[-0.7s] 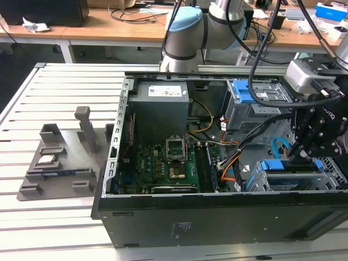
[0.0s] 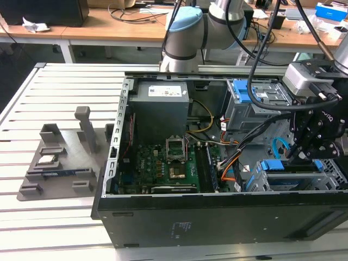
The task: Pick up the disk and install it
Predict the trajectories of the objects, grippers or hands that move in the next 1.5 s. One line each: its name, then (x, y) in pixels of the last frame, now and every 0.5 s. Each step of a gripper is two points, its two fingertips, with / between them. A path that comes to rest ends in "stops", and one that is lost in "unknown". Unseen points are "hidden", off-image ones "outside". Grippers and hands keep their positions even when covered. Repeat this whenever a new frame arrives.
black robot gripper: (291, 163)/(296, 163) (292, 161)/(297, 162) (295, 155)/(300, 156) (301, 142)/(307, 143)

